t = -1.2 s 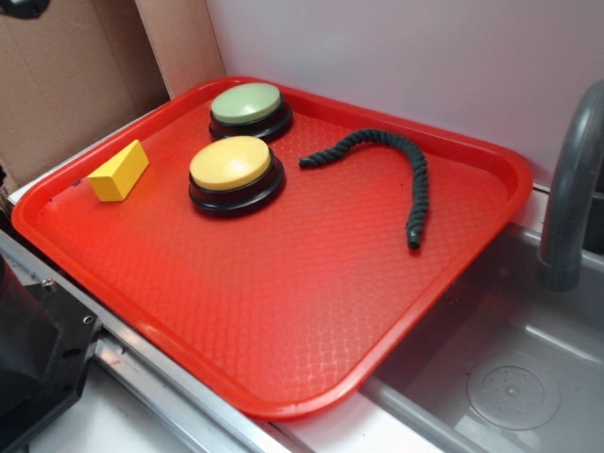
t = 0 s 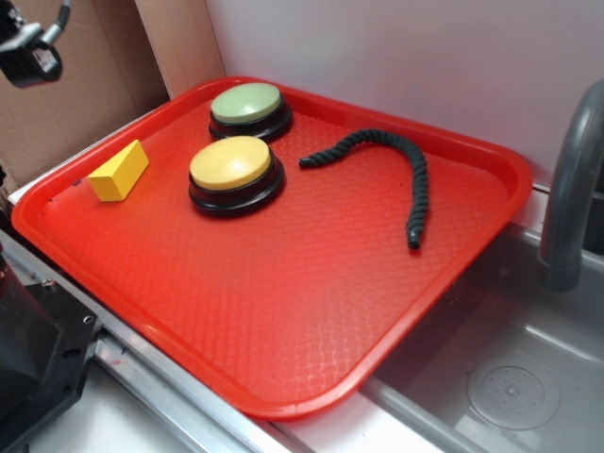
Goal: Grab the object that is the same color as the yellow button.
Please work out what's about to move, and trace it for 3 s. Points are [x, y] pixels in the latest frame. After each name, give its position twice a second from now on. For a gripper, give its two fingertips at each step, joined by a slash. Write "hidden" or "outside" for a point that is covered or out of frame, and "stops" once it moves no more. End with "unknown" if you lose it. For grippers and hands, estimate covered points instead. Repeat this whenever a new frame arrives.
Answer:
yellow wedge block: [119, 172] [119, 172] [119, 172] [120, 173] [121, 176] [84, 117] [47, 59]
robot's right gripper: outside/[43, 76] [32, 135]/[92, 121] [74, 171]/[132, 158] [109, 198]/[161, 189] [114, 190]/[150, 182] [64, 137]/[103, 129] [59, 89]/[93, 86]

